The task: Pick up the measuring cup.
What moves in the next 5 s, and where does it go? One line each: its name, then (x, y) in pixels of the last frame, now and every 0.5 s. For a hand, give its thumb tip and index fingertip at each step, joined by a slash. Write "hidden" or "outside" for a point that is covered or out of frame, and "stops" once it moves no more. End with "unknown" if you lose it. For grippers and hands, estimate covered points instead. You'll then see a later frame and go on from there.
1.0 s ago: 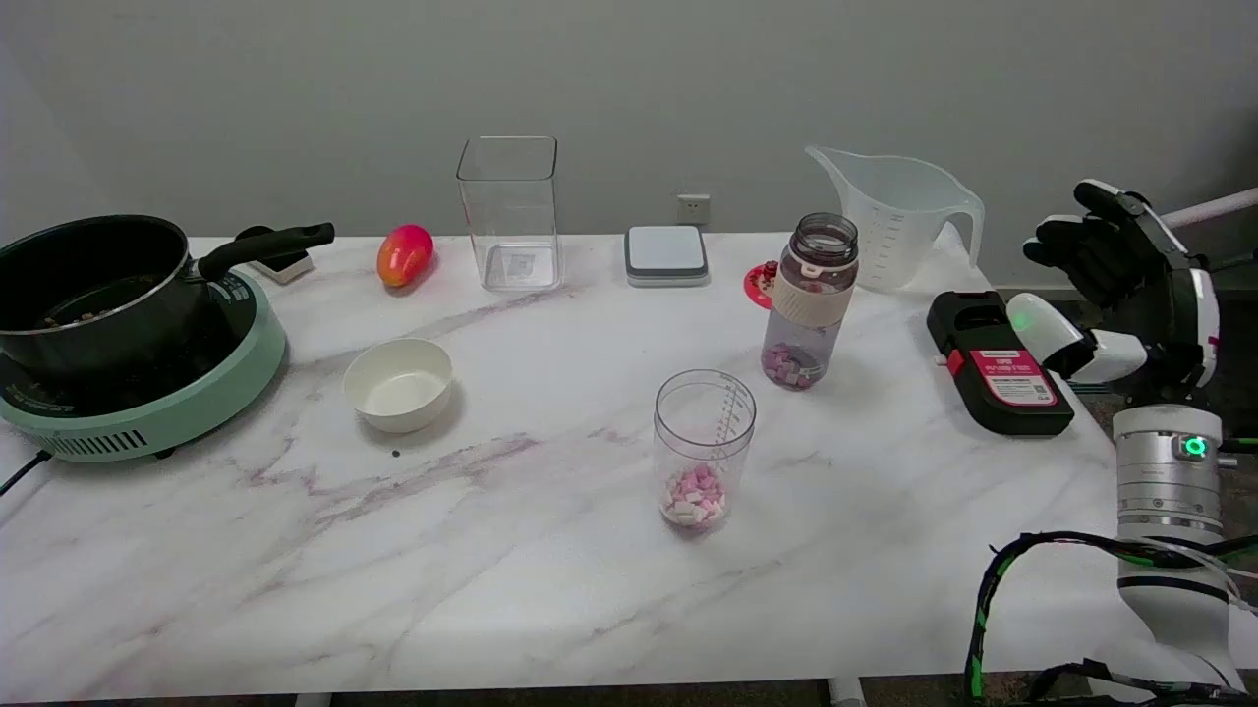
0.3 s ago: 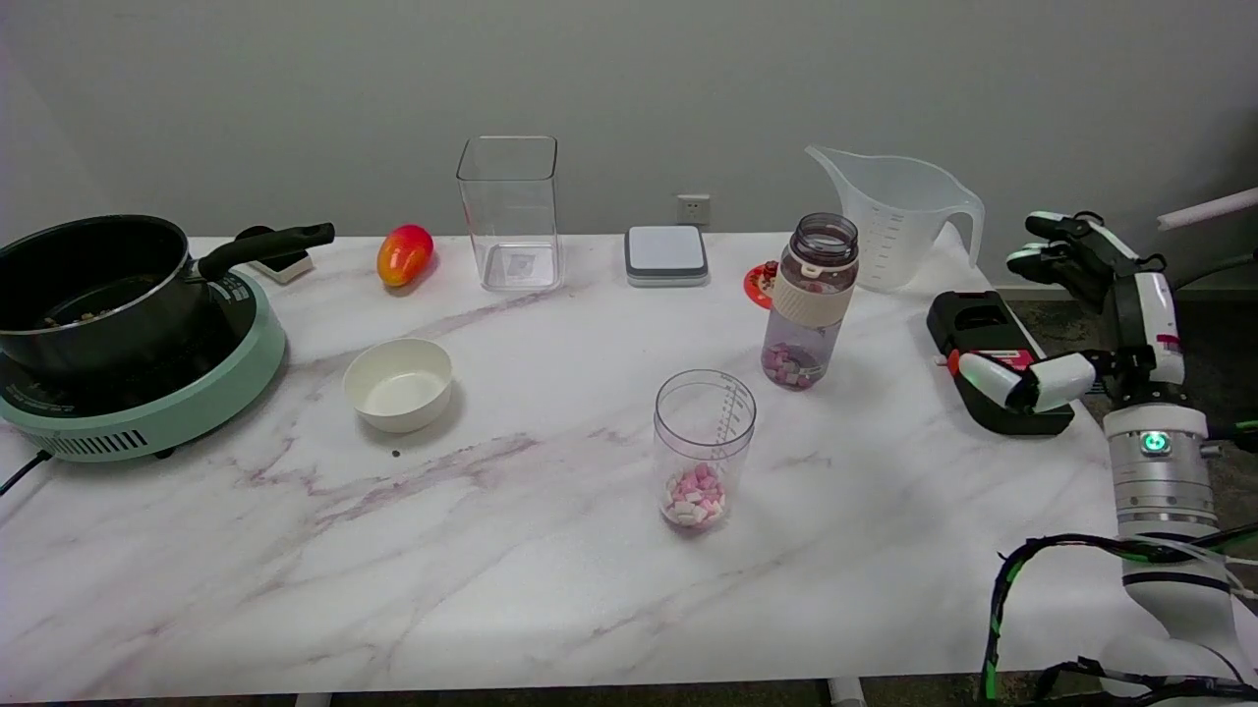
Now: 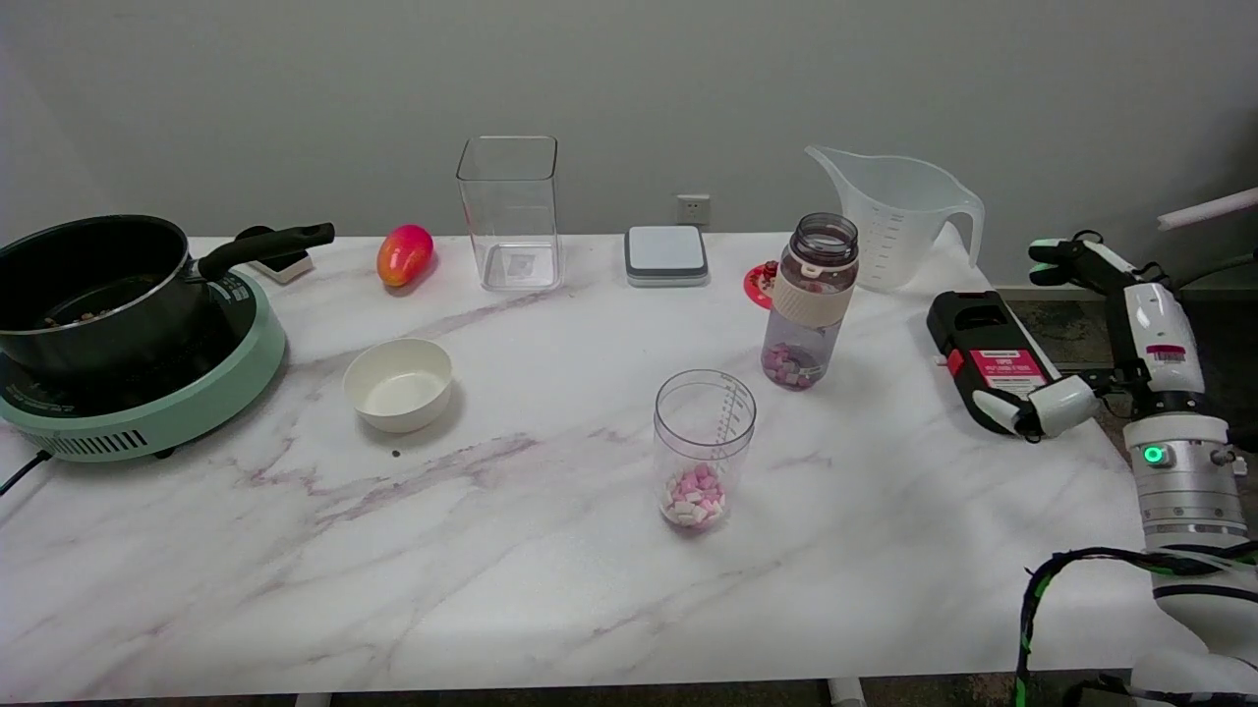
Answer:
robot hand: (975, 397)/(1030, 249) (987, 420)/(1037, 278) (979, 423)/(1029, 290) (960, 429)/(1005, 306) (893, 444)/(921, 332) (834, 458)/(846, 353) (809, 470)/(811, 353) (783, 476)/(777, 349) (759, 458)/(753, 328) (740, 476)/(728, 328) (713, 485)/(706, 335)

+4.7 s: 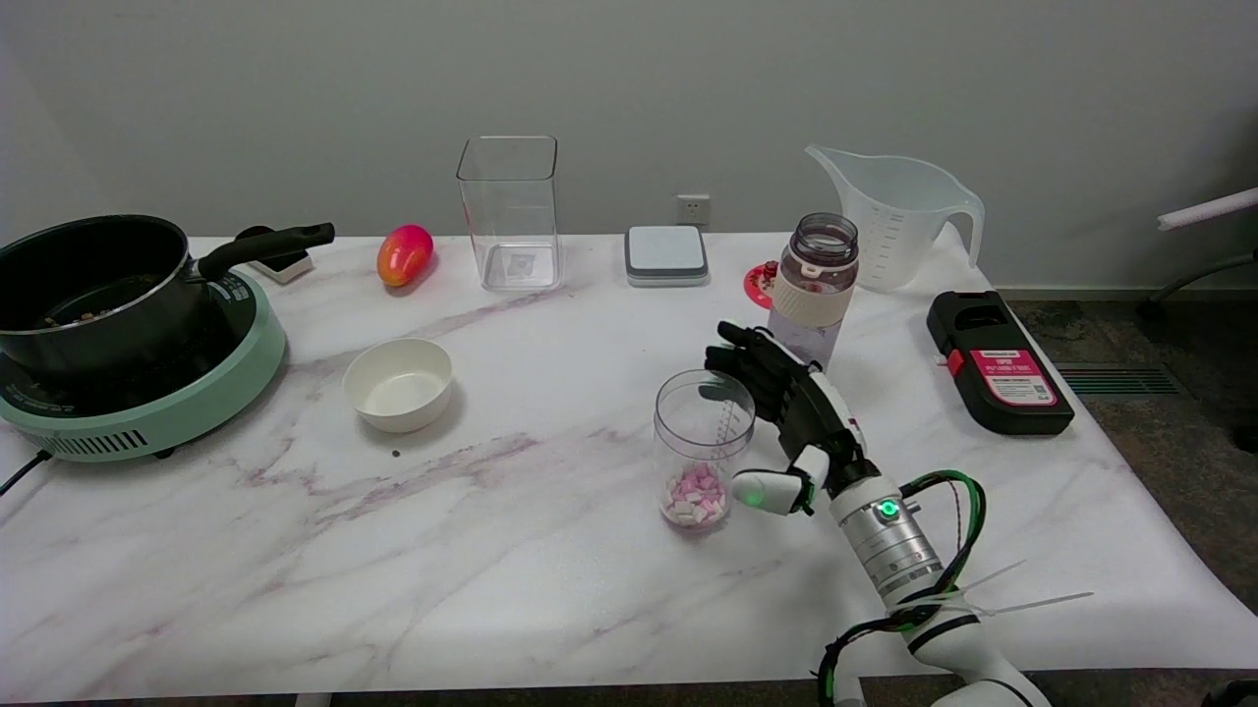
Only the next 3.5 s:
clear measuring cup with pink pieces: (702, 448) (702, 448) (699, 442) (697, 432) (703, 426) (710, 413) (728, 396) (743, 387)
robot hand: (733, 483)/(717, 328) (700, 487)/(698, 340) (673, 479)/(681, 359) (665, 463)/(675, 375) (670, 457)/(682, 369) (676, 443)/(691, 356) (695, 421)/(709, 337) (714, 405)/(725, 324)

